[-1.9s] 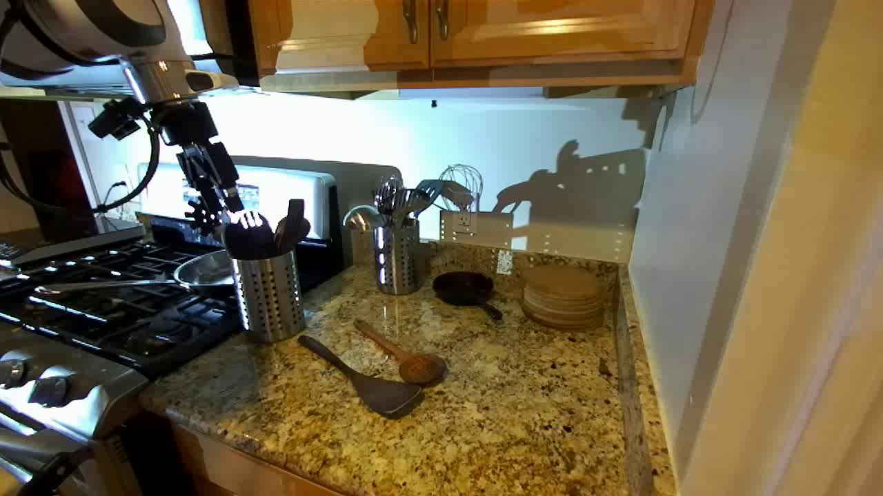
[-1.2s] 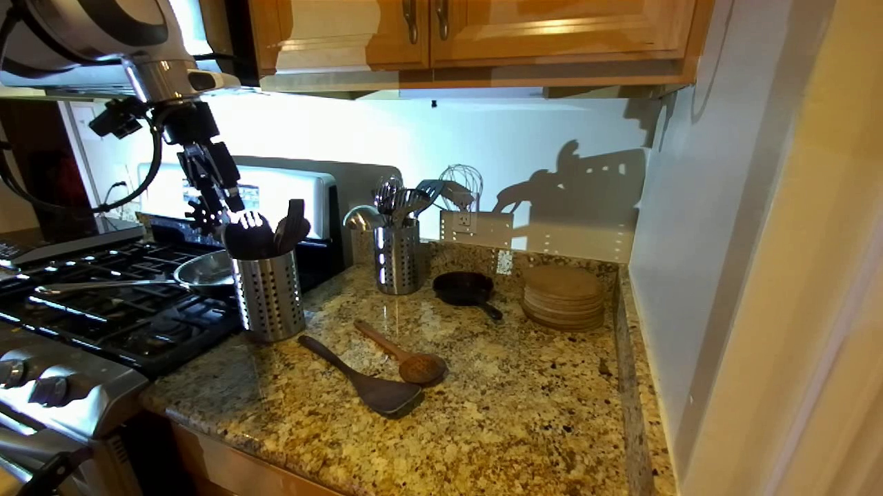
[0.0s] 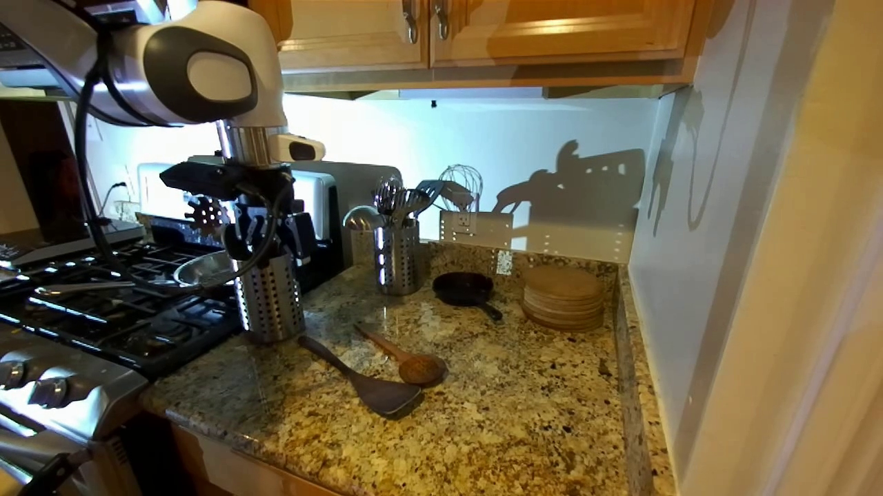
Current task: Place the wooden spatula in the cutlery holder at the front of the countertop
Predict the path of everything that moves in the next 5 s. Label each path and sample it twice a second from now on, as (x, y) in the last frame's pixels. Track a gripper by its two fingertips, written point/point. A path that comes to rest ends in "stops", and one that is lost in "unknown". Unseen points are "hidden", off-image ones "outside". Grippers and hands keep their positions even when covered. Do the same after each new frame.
black robot gripper: (252, 273)/(305, 265) (256, 273)/(309, 265) (287, 297)/(344, 296) (318, 322)/(380, 328) (335, 332)/(395, 344) (351, 342)/(410, 360) (366, 353)/(422, 376) (370, 368)/(422, 394) (367, 369)/(416, 396) (363, 370)/(413, 397) (360, 373)/(407, 398)

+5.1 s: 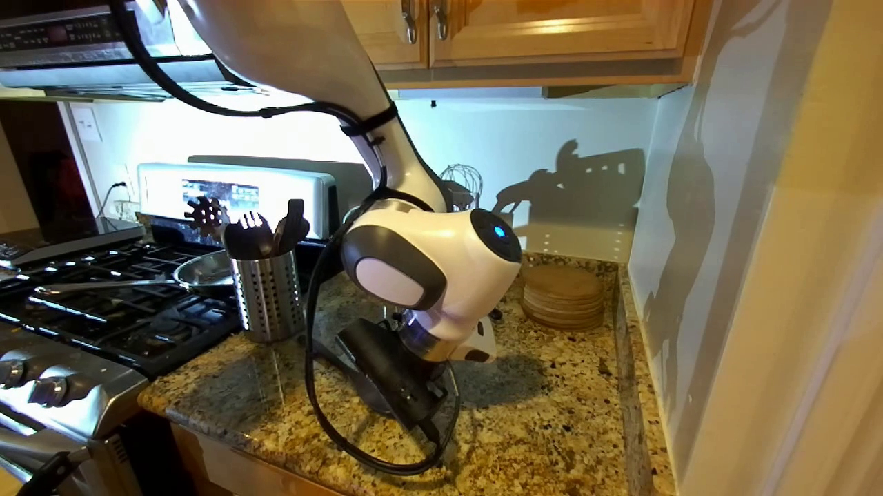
dark wooden spatula: (370, 383) (366, 380) (362, 378) (360, 375) (369, 360) (384, 324) (406, 274) (423, 235) (426, 273) (427, 390) (428, 415)
black robot gripper: (360, 373)/(406, 398) (364, 379)/(394, 394) (371, 381)/(385, 389) (373, 379)/(381, 386) (382, 366)/(390, 373) (398, 332)/(406, 339) (419, 284)/(428, 291) (447, 254)/(455, 259) (463, 236)/(469, 238) (456, 252)/(463, 253) (451, 303)/(481, 314)

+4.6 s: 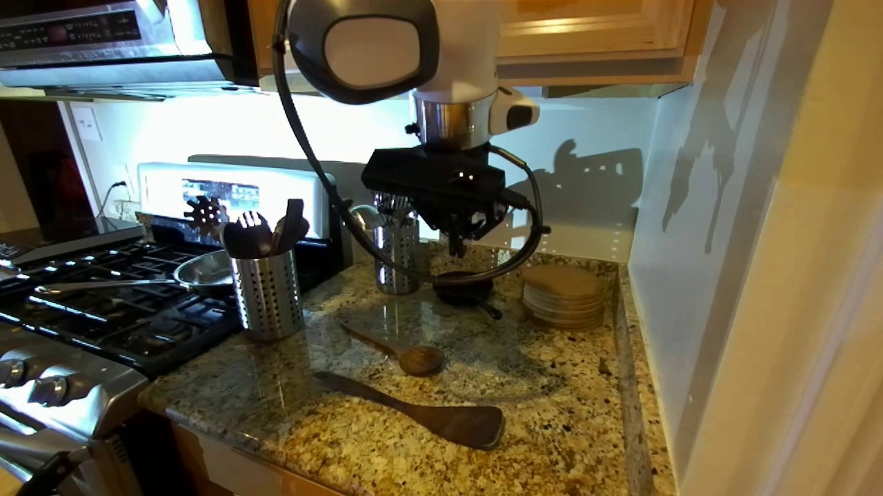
dark wooden spatula: (428, 415) (428, 415) (428, 416) (428, 415) (428, 415) (427, 414) (420, 412) (394, 404) (381, 402) (368, 400) (367, 400)
black robot gripper: (454, 256)/(461, 258) (450, 314)/(486, 328) (446, 372)/(512, 398) (461, 399)/(530, 424) (458, 412)/(525, 439) (447, 420)/(507, 450) (431, 403)/(484, 436) (412, 391)/(459, 423) (409, 386)/(456, 417) (406, 382)/(453, 411) (418, 382)/(460, 413)

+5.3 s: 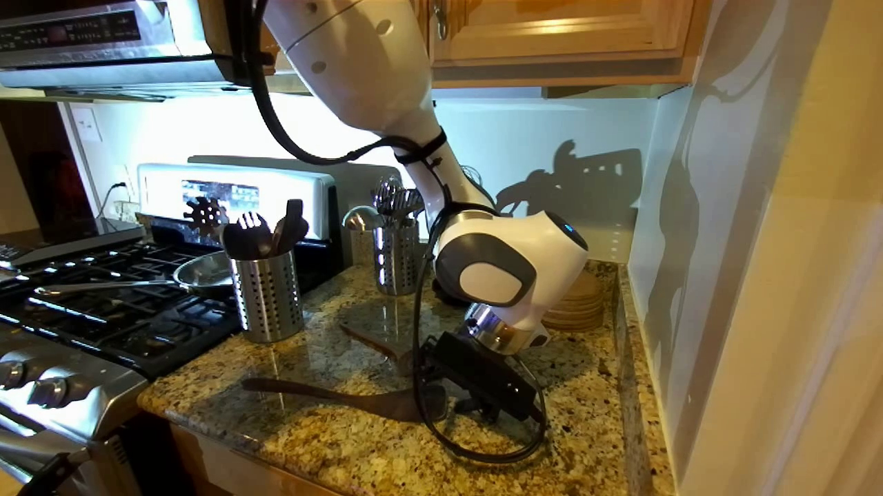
black robot gripper: (417, 382)/(455, 411) (418, 379)/(460, 409) (411, 380)/(453, 407) (403, 380)/(445, 405) (412, 385)/(442, 406) (420, 388)/(439, 403) (423, 391)/(436, 402) (419, 387)/(431, 398) (415, 380)/(426, 390) (414, 381)/(424, 391) (430, 379)/(440, 389)

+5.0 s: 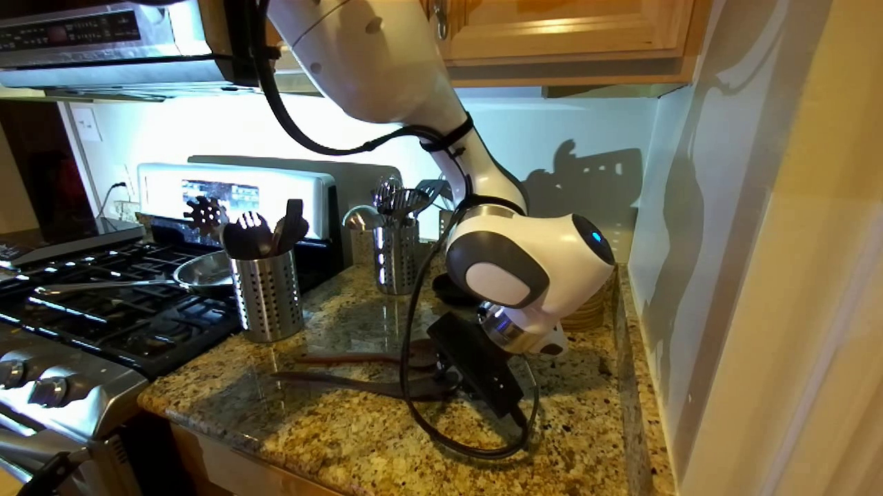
black robot gripper: (430, 379)/(440, 389) (430, 376)/(443, 387) (442, 349)/(464, 368) (450, 305)/(485, 336) (441, 300)/(484, 332) (441, 338)/(480, 373) (446, 348)/(484, 383) (449, 354)/(484, 385) (450, 356)/(473, 379) (450, 363)/(461, 374) (447, 375)/(457, 384)

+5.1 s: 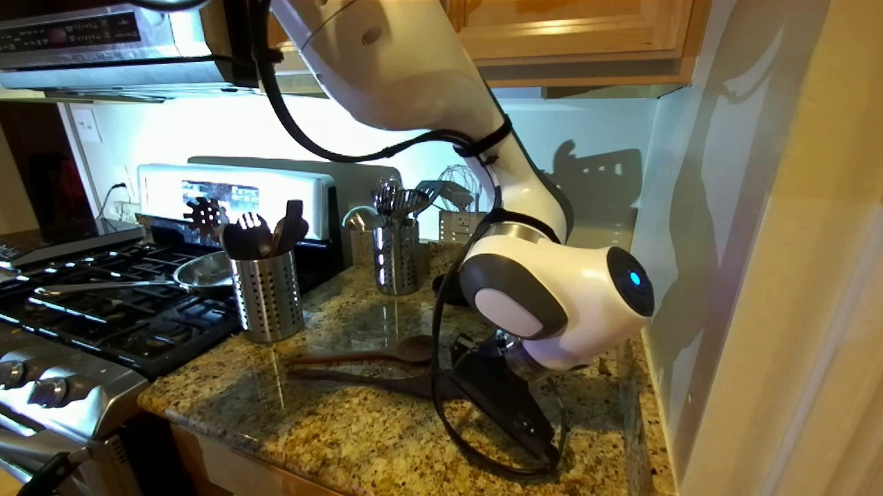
black robot gripper: (446, 378)/(455, 387) (431, 386)/(441, 396) (422, 389)/(441, 401) (429, 381)/(478, 416) (433, 365)/(483, 404) (430, 371)/(471, 410) (436, 373)/(468, 410) (429, 379)/(453, 404) (421, 381)/(444, 411) stops

